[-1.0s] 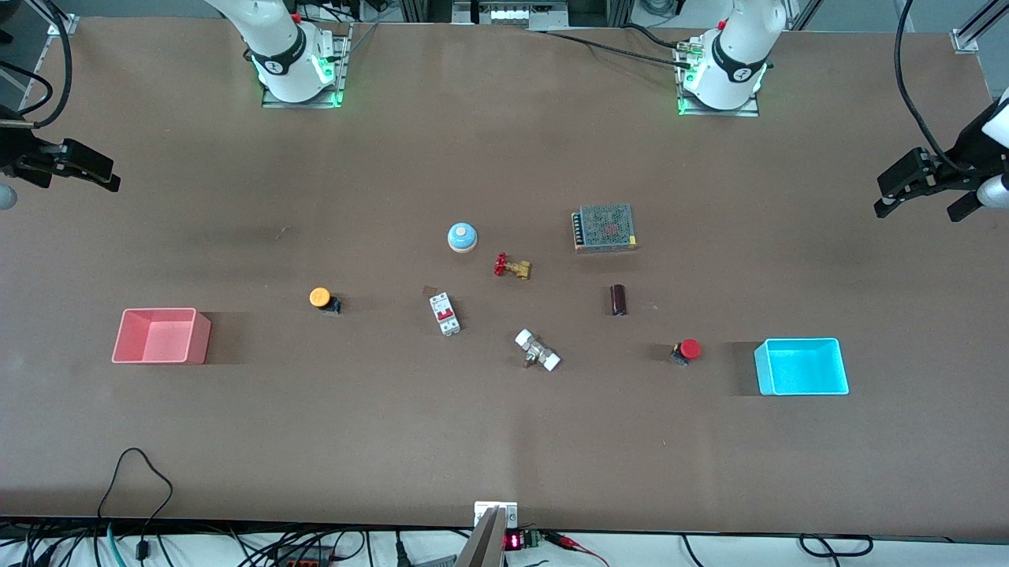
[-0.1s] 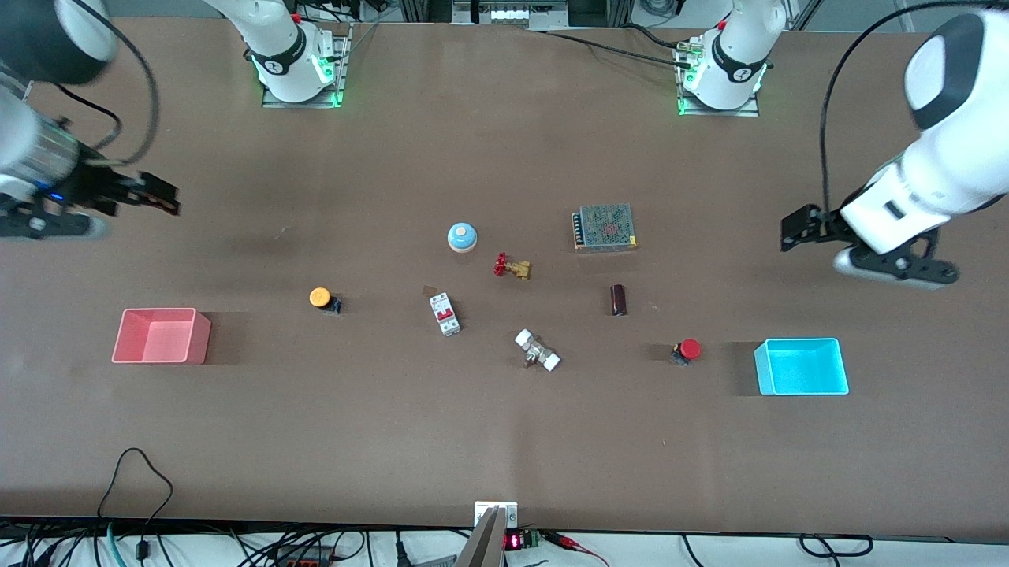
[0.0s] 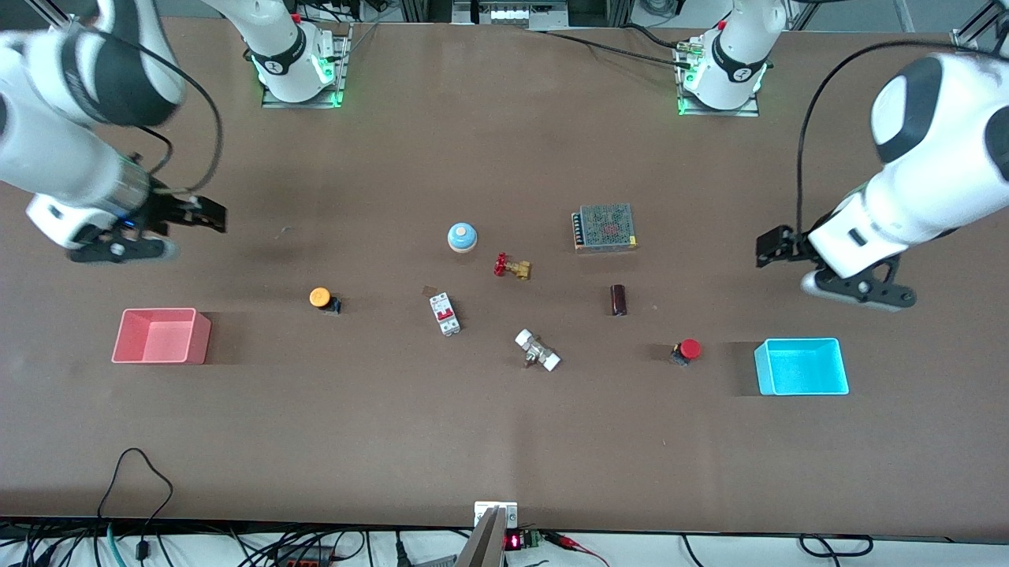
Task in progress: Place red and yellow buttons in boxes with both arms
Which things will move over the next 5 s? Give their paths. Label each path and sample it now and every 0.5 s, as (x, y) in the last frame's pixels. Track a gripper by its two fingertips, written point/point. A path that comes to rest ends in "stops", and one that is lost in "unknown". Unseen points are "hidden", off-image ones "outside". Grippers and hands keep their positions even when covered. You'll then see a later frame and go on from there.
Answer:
yellow push button: (325, 301) (325, 301) (325, 301) (325, 301) (325, 301) (325, 301) (324, 301) (276, 307) (171, 316) (145, 318) (149, 324)
red push button: (686, 351) (686, 351) (686, 351) (686, 351) (686, 351) (717, 361) (789, 367) (815, 364) (800, 361) stops
robot's left gripper: (759, 263)/(813, 274) (686, 310)/(731, 319) (671, 342)/(713, 349) (669, 348)/(705, 353) (676, 350)/(694, 353) (701, 360)/(719, 361) (780, 371)/(798, 369) (808, 363)/(825, 362) (787, 362)/(805, 360) (783, 369)/(826, 367) (807, 362)/(857, 361)
robot's right gripper: (167, 231)/(219, 228) (234, 280)/(281, 277) (267, 297)/(311, 293) (287, 297)/(330, 292) (297, 300)/(339, 294) (303, 300)/(336, 296) (309, 299)/(331, 297) (299, 316)/(318, 313) (165, 316)/(187, 317) (134, 310)/(155, 311) (137, 323)/(157, 323)

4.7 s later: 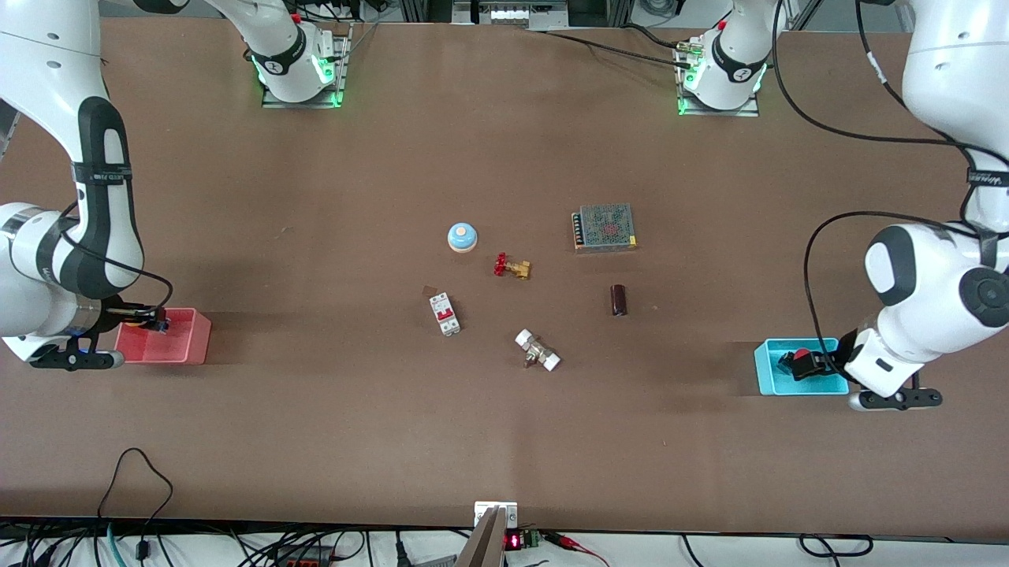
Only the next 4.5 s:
robot's left gripper: (796, 376)/(842, 374) (818, 340)/(873, 339) (853, 297)/(916, 297) (868, 253)/(938, 254) (874, 231)/(947, 232) (879, 217)/(951, 216) stops
robot's right gripper: (141, 315)/(161, 316) (138, 321)/(158, 322) (143, 322)/(163, 322) (153, 325)/(172, 324) (149, 326)/(183, 326) (111, 337)/(158, 335) (132, 300)/(183, 295) (89, 238)/(151, 236) (81, 233)/(143, 232) (55, 229)/(116, 231)

